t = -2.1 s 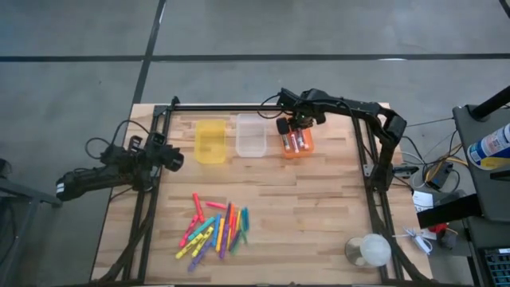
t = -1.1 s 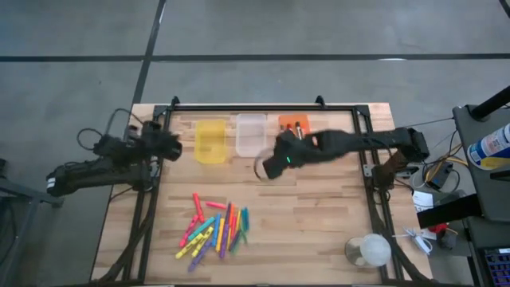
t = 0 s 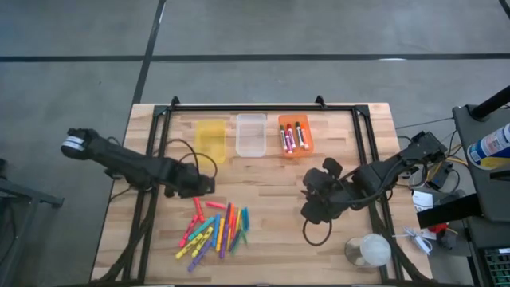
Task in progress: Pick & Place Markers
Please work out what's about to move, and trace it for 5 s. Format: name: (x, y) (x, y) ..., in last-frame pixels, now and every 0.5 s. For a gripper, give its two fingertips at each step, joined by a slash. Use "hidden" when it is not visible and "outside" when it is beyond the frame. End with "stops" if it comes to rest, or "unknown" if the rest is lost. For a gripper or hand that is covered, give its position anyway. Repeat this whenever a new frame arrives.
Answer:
red highlighter: (198, 207) (198, 208) (197, 209) (197, 206) (203, 198) (208, 163) (206, 139) (215, 142) (220, 143) stops
pink-red highlighter: (189, 230) (188, 231) (188, 231) (185, 231) (183, 230) (177, 228) stops
robot's left gripper: (200, 196)/(206, 195) (196, 201)/(202, 201) (197, 204)/(202, 204) (200, 200)/(204, 200) (205, 191)/(207, 191) (213, 153)/(215, 153) (206, 126)/(209, 126) (212, 131)/(218, 130) (202, 145)/(209, 145) (202, 187)/(208, 188) (182, 212)/(188, 214)

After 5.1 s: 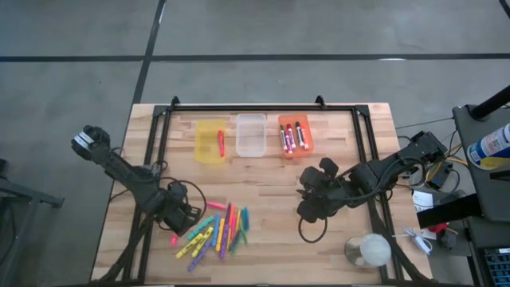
pink-red highlighter: (178, 228) (178, 228) (179, 228) (179, 228) (188, 198) (196, 168) (203, 144) (209, 144) (214, 145) stops
robot's left gripper: (181, 213)/(188, 215) (182, 221)/(187, 223) (184, 223)/(188, 224) (186, 223)/(188, 224) (194, 204)/(196, 205) (201, 156)/(203, 156) (207, 127)/(209, 126) (212, 131)/(215, 131) (211, 132)/(217, 132) (211, 138)/(217, 139) (211, 165)/(216, 167)
robot's right gripper: (298, 190)/(301, 184) (289, 192)/(292, 187) (286, 185)/(290, 179) (285, 181)/(289, 176) (280, 182)/(284, 177) (276, 179)/(280, 174) stops

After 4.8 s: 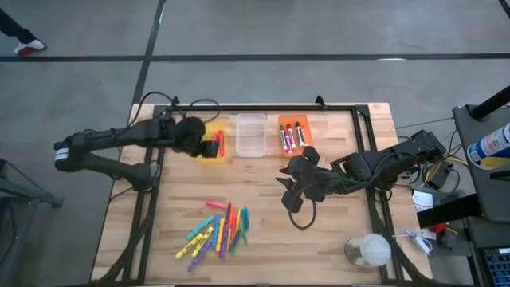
teal highlighter: (200, 228) (200, 228) (200, 228) (200, 228) (200, 228) (200, 228) (199, 227) (198, 225) (200, 213) (204, 166) (209, 143)
robot's left gripper: (212, 151)/(217, 152) (205, 185)/(210, 188) (195, 217)/(199, 220) (194, 228)/(199, 233) (197, 224)/(201, 229) (203, 223)/(207, 228) (203, 224)/(208, 228) (202, 223)/(204, 225) (205, 212)/(207, 214) (211, 157)/(213, 158) (210, 131)/(213, 130)

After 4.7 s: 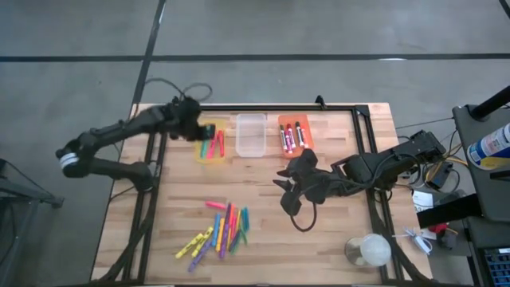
pink-red highlighter: (213, 146) (212, 146) (209, 146) (204, 146) (202, 146) (202, 146) (202, 146) (202, 146) (202, 146) hidden (202, 146)
teal highlighter: (206, 143) (212, 143) (216, 144) stops
yellow highlighter: (190, 246) (190, 246) (190, 246) (190, 246) (190, 246) (190, 246) (190, 246) (190, 246) (188, 240) (197, 188) (206, 151)
robot's left gripper: (207, 135)/(210, 135) (214, 132)/(216, 132) (211, 133)/(217, 133) (204, 168)/(209, 170) (192, 221)/(198, 225) (190, 238)/(195, 243) (194, 244)/(199, 250) (193, 244)/(196, 247) (194, 236)/(195, 238) (203, 185)/(205, 186) (209, 136)/(211, 136)

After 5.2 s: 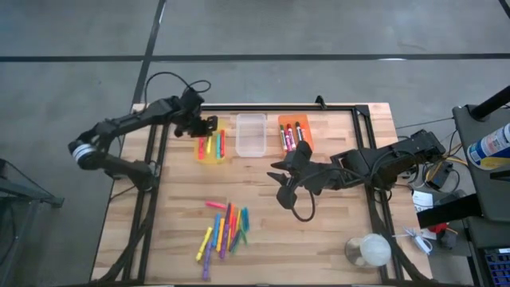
yellow highlighter: (204, 244) (204, 244) (204, 244) (204, 244) (204, 244) (204, 244) (202, 244) (195, 238) (194, 214) (202, 179) (208, 157)
robot's left gripper: (211, 133)/(213, 133) (212, 137)/(217, 136) (212, 142)/(218, 142) (211, 189)/(217, 191) (207, 227)/(214, 231) (203, 233)/(210, 237) (200, 233)/(206, 237) (201, 232)/(203, 234) (197, 207)/(200, 209) (207, 149)/(210, 150) (210, 125)/(213, 125)

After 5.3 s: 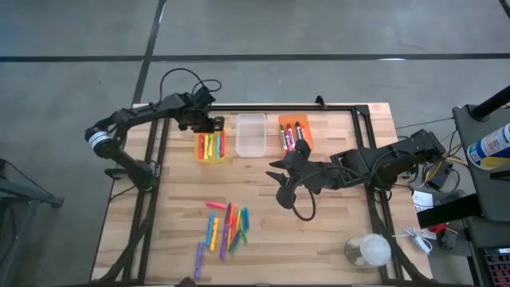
blue highlighter: (210, 230) (210, 230) (211, 230) (210, 230) (210, 230) (210, 230) (208, 231) (203, 231) (199, 219) (200, 176) (200, 138)
purple highlighter: (198, 261) (200, 261) (201, 261) (201, 261) (201, 261) (201, 261) (199, 261) (185, 263) (173, 265) (169, 268) (169, 268)
robot's left gripper: (212, 130)/(215, 130) (210, 132)/(216, 132) (205, 149)/(211, 150) (212, 182)/(217, 183) (211, 211)/(217, 213) (209, 217)/(215, 219) (208, 220)/(214, 223) (209, 221)/(211, 222) (208, 214)/(211, 215) (209, 163)/(212, 163) (208, 130)/(210, 130)

